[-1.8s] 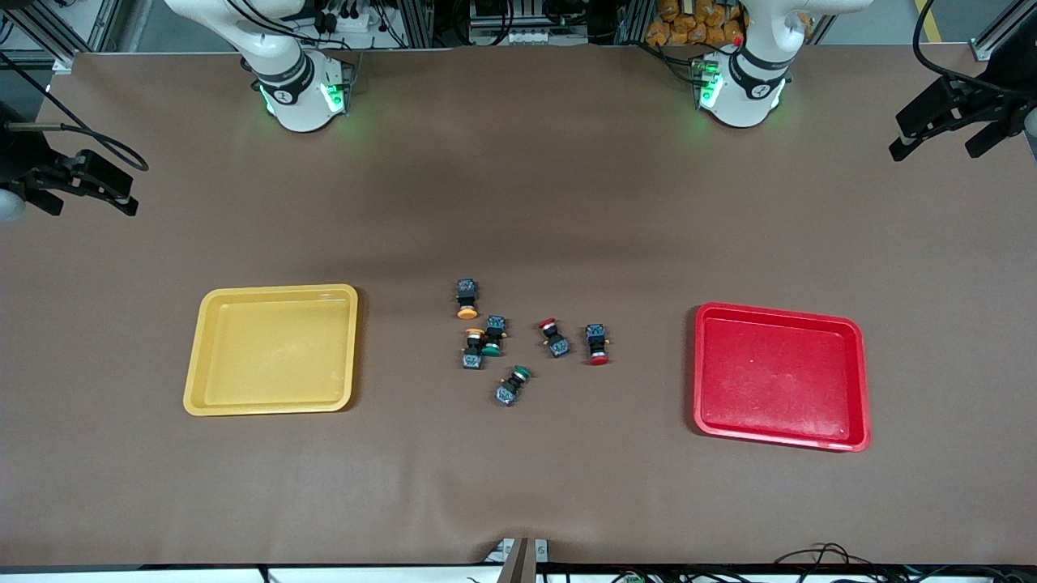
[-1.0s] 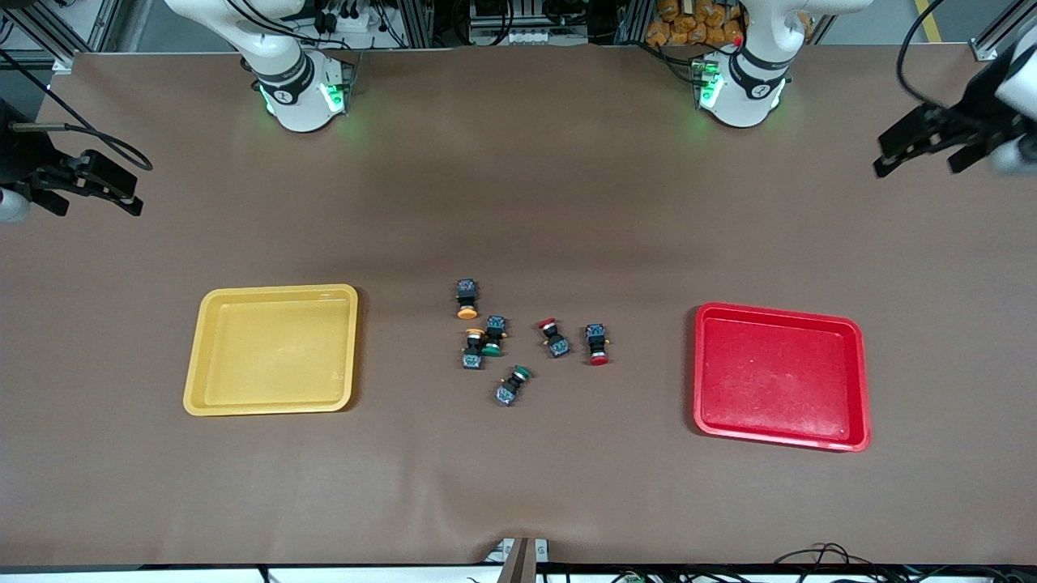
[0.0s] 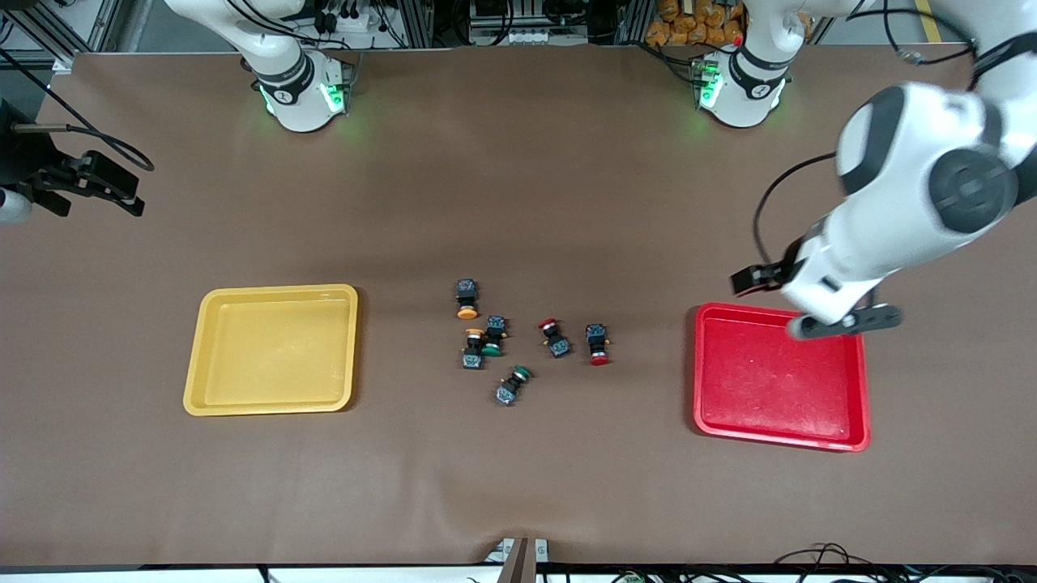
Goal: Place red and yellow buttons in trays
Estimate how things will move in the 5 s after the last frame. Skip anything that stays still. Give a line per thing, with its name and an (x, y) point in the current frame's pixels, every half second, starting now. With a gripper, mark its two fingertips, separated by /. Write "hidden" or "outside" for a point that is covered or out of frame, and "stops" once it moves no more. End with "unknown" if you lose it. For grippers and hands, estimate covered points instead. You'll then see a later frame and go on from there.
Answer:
robot's left gripper: (739, 292)/(794, 284) (671, 322)/(721, 310) (629, 331)/(675, 317) (600, 340)/(642, 326) (581, 345)/(622, 332) (579, 346)/(619, 333) (576, 348)/(615, 335) (586, 347)/(604, 341) (607, 357)/(624, 350) (654, 359)/(673, 352) (713, 366)/(733, 361)
robot's right gripper: (72, 210)/(140, 210) (75, 211)/(143, 210) (76, 211)/(144, 210) (76, 210)/(144, 209) (75, 210)/(143, 210) (74, 210)/(141, 210) (76, 211)/(143, 210) (130, 244)/(192, 240) (207, 258)/(268, 250) (336, 273)/(390, 269) (404, 306)/(450, 300)

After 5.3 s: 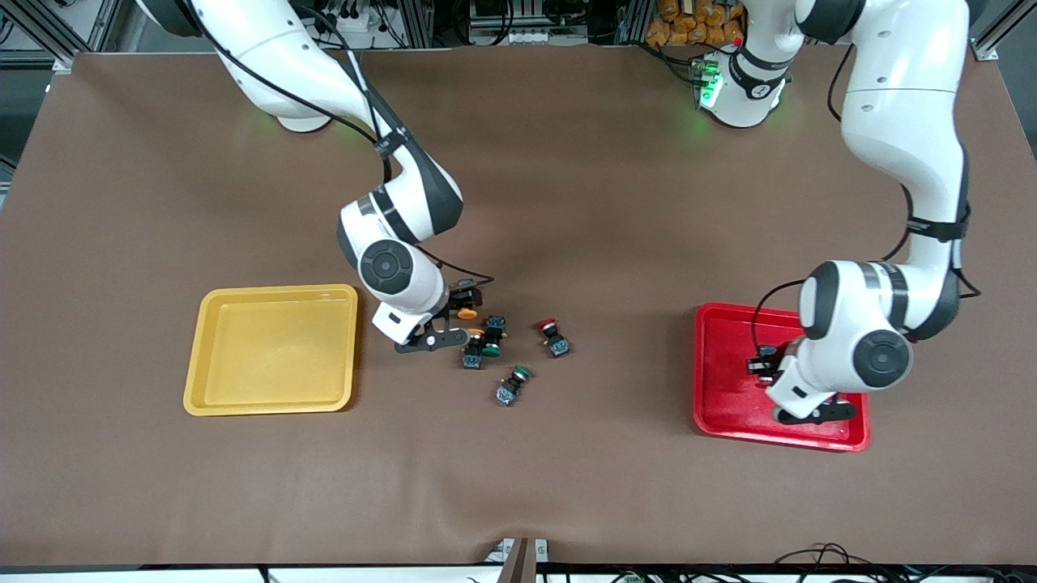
push button with large yellow cap: (467, 298) (467, 298) (467, 298) (462, 299) (396, 309) (333, 319) (313, 325) (293, 330) (281, 334) stops
robot's left gripper: (755, 367)/(775, 364) (791, 371)/(812, 371) (813, 375)/(833, 377) (807, 375)/(835, 379) (791, 382)/(836, 386) (728, 388)/(770, 381) (639, 372)/(679, 357) (597, 367)/(635, 348) (553, 363)/(589, 345) (543, 355)/(579, 339) (548, 351)/(568, 343)
robot's right gripper: (426, 312)/(469, 304) (435, 305)/(476, 297) (447, 296)/(482, 289) (460, 296)/(478, 292) (406, 296)/(427, 294) (320, 321)/(340, 320) (277, 332)/(296, 331) (270, 330)/(289, 329) (256, 333)/(295, 330) stops

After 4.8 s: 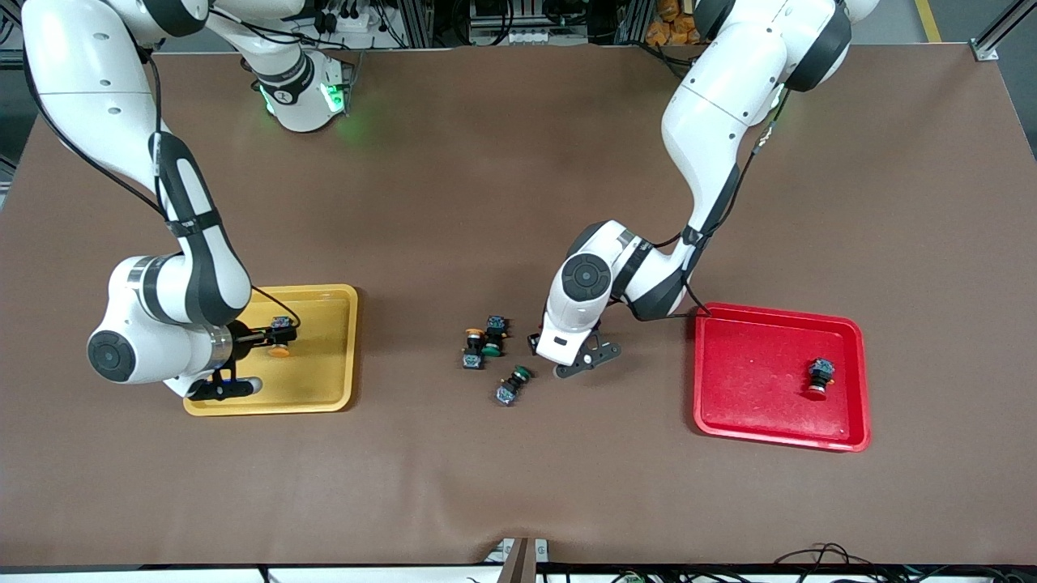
push button with small yellow cap: (472, 348) (472, 348) (472, 348) (472, 348) (472, 348) (472, 348) (472, 348) (471, 348) (467, 349) (450, 351) (376, 355)
push button with small red cap: hidden hidden hidden hidden hidden hidden (746, 367) (765, 373) stops
robot's left gripper: (542, 351)/(572, 339) (555, 353)/(572, 346) (591, 367)/(608, 359) (636, 376)/(653, 368) (669, 374)/(689, 368) (703, 375)/(723, 371) (739, 378)/(759, 375) (759, 383)/(778, 381) (760, 383)/(780, 381) (752, 384)/(788, 381) (767, 387)/(815, 382)
robot's right gripper: (253, 336)/(293, 332) (253, 328)/(294, 325) (315, 317)/(358, 321) (387, 328)/(429, 339) (435, 348)/(474, 359) (448, 338)/(487, 347) (445, 336)/(484, 344) (447, 336)/(481, 343) (455, 337)/(477, 341) (449, 336)/(466, 339) (373, 337)/(391, 342)

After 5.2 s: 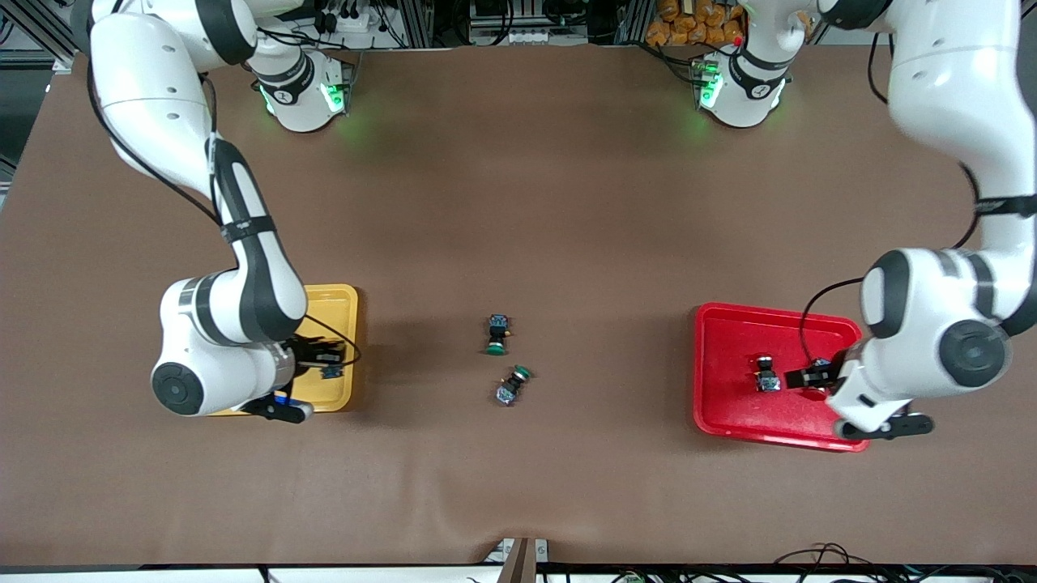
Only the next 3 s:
robot's left gripper: (794, 382)/(845, 376) (843, 341)/(901, 334) (894, 285)/(959, 277) (907, 217)/(980, 211) (926, 170)/(998, 167) (926, 164)/(997, 162) (925, 173)/(997, 170)
robot's right gripper: (325, 340)/(343, 343) (290, 339)/(308, 342) (280, 345)/(321, 349) (239, 357)/(285, 361) (144, 309)/(204, 311) (55, 212)/(131, 216) (73, 191)/(145, 194)

